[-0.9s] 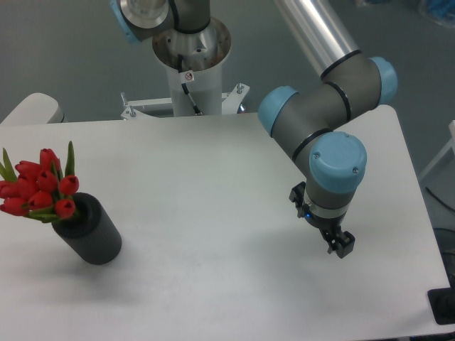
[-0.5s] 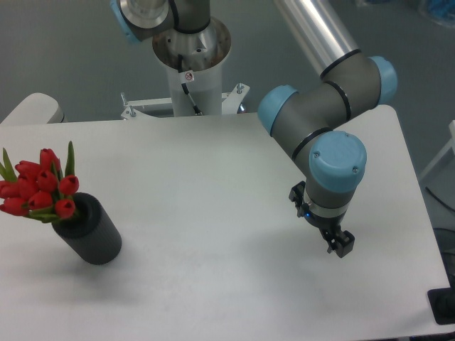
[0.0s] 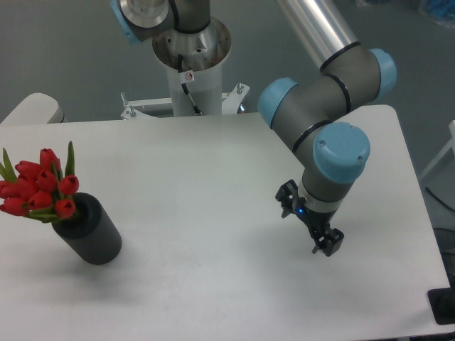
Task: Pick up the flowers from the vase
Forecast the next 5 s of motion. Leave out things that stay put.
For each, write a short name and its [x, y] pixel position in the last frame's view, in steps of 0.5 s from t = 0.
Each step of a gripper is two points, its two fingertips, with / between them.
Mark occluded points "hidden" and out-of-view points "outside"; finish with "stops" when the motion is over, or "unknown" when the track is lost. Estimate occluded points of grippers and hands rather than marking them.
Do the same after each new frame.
red tulip bouquet: [45, 193] [45, 193] [45, 193] [45, 193] [45, 193] [45, 193] [45, 193] [44, 192] [37, 192] [38, 189] [41, 181]
dark cylindrical vase: [87, 229] [87, 229] [87, 229] [87, 229] [87, 229] [87, 229] [87, 229] [84, 232] [76, 229] stops
gripper: [317, 248]/[288, 216] [278, 240]/[250, 208] [206, 234]/[182, 198] [154, 228]/[132, 189] [110, 223]/[94, 183] [94, 220]/[79, 178] [74, 219]/[63, 177] [61, 219]/[51, 178] [48, 211]/[45, 201] [50, 210]/[49, 208] [47, 199]/[46, 195]

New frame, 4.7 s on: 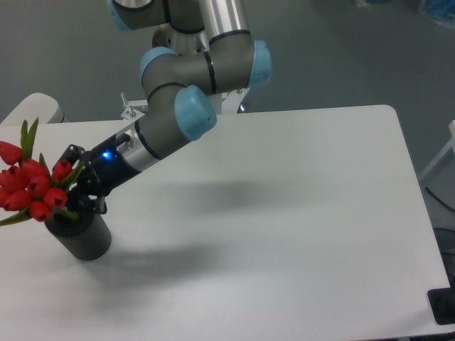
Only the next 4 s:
red tulip bouquet: [39, 188] [42, 175] [46, 161] [58, 149] [118, 169] [182, 190] [243, 209] [271, 217] [288, 222]
gripper: [48, 207]/[48, 206] [46, 194]/[44, 190] [42, 184]/[40, 179] [57, 177]/[53, 170] [108, 179]/[103, 173] [194, 222]/[191, 220] [262, 206]/[262, 206] [286, 211]/[286, 211] [309, 217]/[309, 217]

